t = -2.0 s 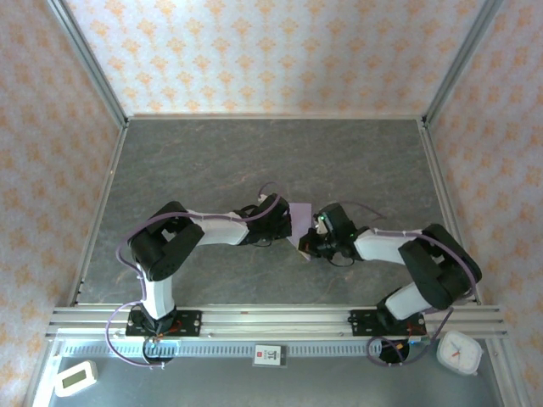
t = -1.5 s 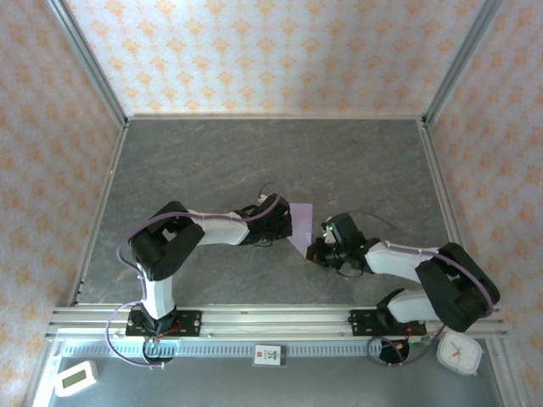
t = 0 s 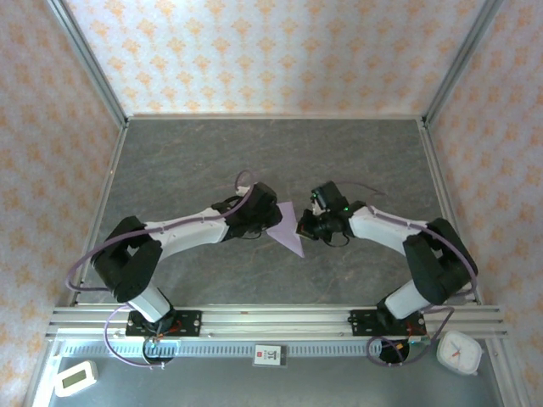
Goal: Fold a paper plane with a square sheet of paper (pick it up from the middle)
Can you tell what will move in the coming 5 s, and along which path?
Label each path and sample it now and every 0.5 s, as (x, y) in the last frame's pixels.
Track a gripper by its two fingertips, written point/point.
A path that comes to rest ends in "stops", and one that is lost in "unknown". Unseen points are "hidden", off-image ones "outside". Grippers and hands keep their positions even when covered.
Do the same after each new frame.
robot's left gripper: (269, 218)/(277, 214) (264, 225)/(272, 222) (262, 226)/(270, 223) (260, 229)/(267, 226) (262, 226)/(269, 223) (261, 229)/(266, 227) (261, 227)/(266, 225) stops
robot's right gripper: (298, 232)/(299, 233) (295, 231)/(295, 231) (290, 227)/(291, 227) stops

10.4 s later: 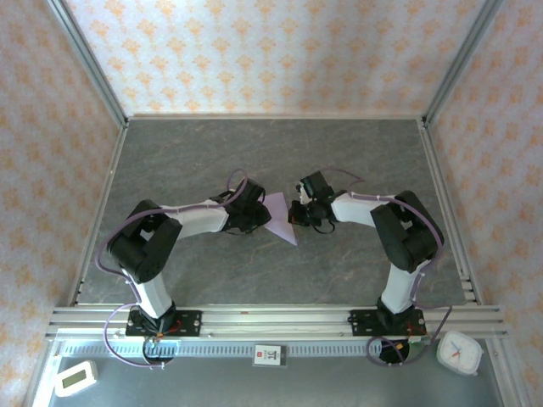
robot's right gripper: (290, 220)/(291, 220) (290, 220)/(291, 220) (290, 220)/(291, 220) (290, 220)/(291, 220) (289, 220)/(290, 220) (289, 220)/(290, 220) (289, 220)/(290, 220) (289, 220)/(290, 220) (289, 220)/(290, 220) (290, 217)/(293, 218) (276, 228)/(288, 227)

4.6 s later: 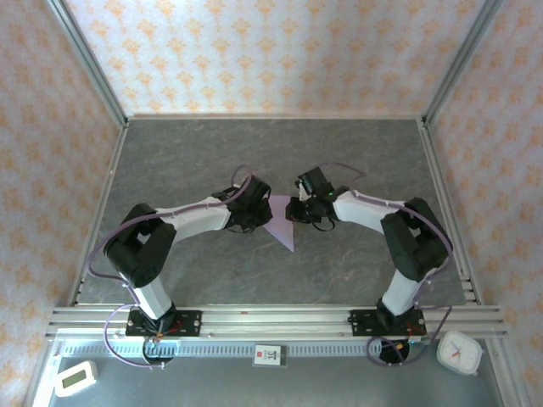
purple folded paper: (277, 218) (276, 219) (275, 220) (277, 222) (278, 224) (279, 224) (276, 225) (272, 225) stops
robot's right gripper: (288, 216)/(291, 216) (274, 229)/(287, 228) (272, 232)/(286, 230) (283, 232)/(283, 232) (286, 235)/(287, 235) (285, 235)/(286, 235) (281, 230)/(290, 228) (273, 235)/(285, 232) (277, 238)/(285, 236) stops

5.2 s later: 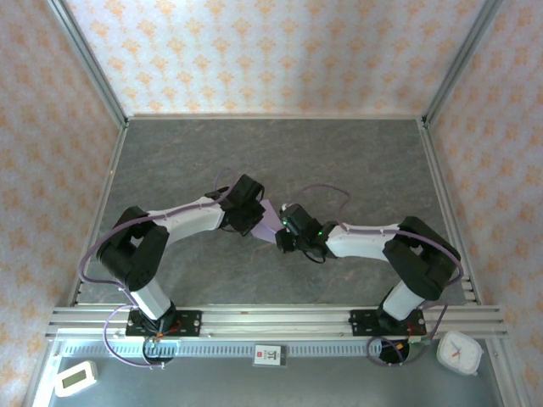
robot's left gripper: (257, 219)/(258, 219) (259, 220)/(259, 220) (258, 221)/(259, 220) (257, 223)/(257, 222) (247, 217)/(260, 207) (244, 218)/(249, 214) (249, 218)/(252, 217) (273, 214)/(273, 214) (280, 219)/(280, 219) (281, 224)/(281, 224) (282, 224)/(282, 224)

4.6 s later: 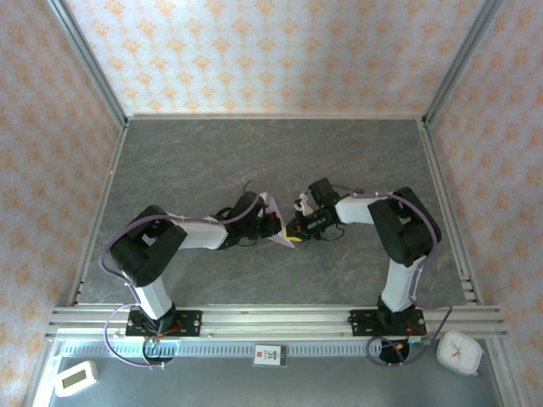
robot's left gripper: (280, 225)/(281, 225) (281, 222)/(281, 222) (273, 215)/(273, 215) stops
robot's right gripper: (285, 240)/(286, 240) (286, 240)/(286, 240) (286, 241)/(286, 241) (287, 234)/(290, 235) (286, 227)/(293, 229) (289, 222)/(289, 223) (277, 226)/(278, 226) (287, 235)/(288, 236) (299, 240)/(299, 240) (307, 234)/(307, 235) (282, 225)/(283, 225)

